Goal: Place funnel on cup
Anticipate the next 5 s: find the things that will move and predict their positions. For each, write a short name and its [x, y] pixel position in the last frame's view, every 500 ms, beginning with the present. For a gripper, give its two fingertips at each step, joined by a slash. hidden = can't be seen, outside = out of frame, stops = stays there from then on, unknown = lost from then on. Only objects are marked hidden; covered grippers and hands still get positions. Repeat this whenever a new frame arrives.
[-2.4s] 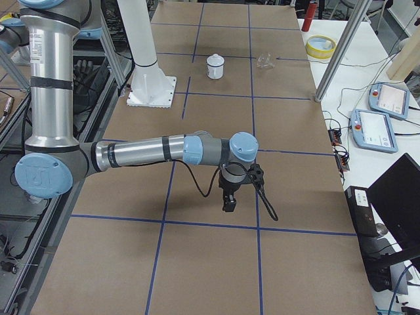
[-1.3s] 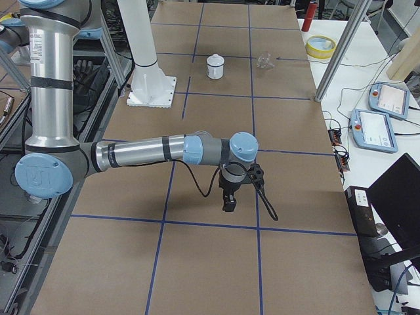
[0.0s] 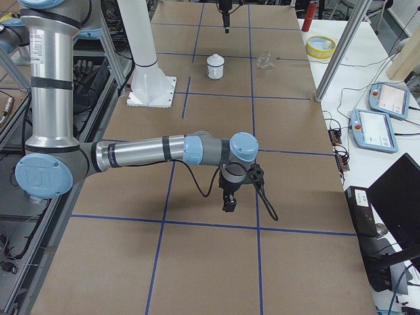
robot's left gripper: [224, 31]/[226, 36] [217, 46]/[218, 53] [215, 52]/[216, 59] [212, 55]/[213, 62] [212, 57]/[213, 63] [213, 57]/[214, 62] [213, 57]/[214, 62] [214, 57]/[215, 62] [215, 56]/[216, 61] [216, 57]/[216, 60] [222, 45]/[223, 48]

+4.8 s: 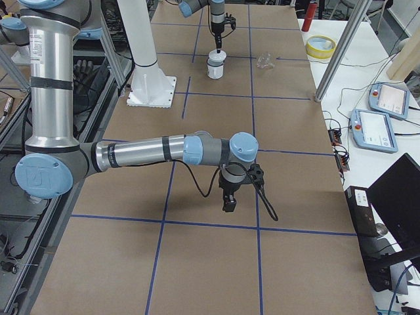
white lid with knob: [217, 54] [222, 53] [226, 51] [229, 50] [227, 55] [226, 59] stops
robot's left gripper: [218, 52]/[218, 55] [229, 33]/[230, 36] [232, 35]/[233, 38] [228, 48]/[229, 51] [225, 54]/[226, 57] [225, 54]/[227, 59] [230, 46]/[233, 53] [243, 45]/[250, 49] [256, 52]/[267, 53] [260, 58]/[272, 57] [263, 61]/[272, 60]

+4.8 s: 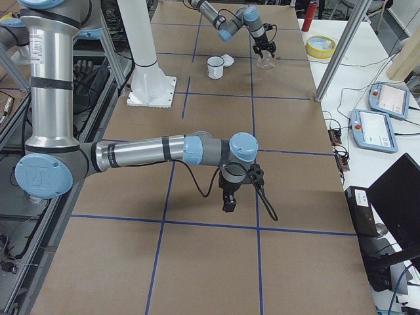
clear funnel: [264, 62] [263, 54] [261, 47] [253, 42] [236, 42] [218, 41] [216, 47] [215, 53] [215, 57] stops
robot's left gripper: [262, 60]/[272, 59] [266, 61]/[269, 61] [270, 53]/[271, 52] [259, 37]/[260, 38] [241, 30]/[242, 30] [220, 43]/[220, 44] [211, 55]/[212, 56] [214, 58]/[214, 59] [214, 57]/[215, 62] [213, 51]/[215, 60] [231, 35]/[232, 43]

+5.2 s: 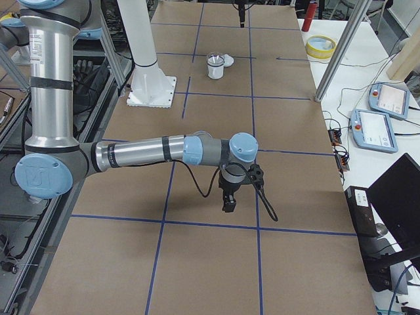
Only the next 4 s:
robot's left gripper: [241, 22]/[242, 29] [250, 1]/[248, 8] outside/[247, 2] outside/[245, 4] outside/[241, 2] outside/[239, 1] stops

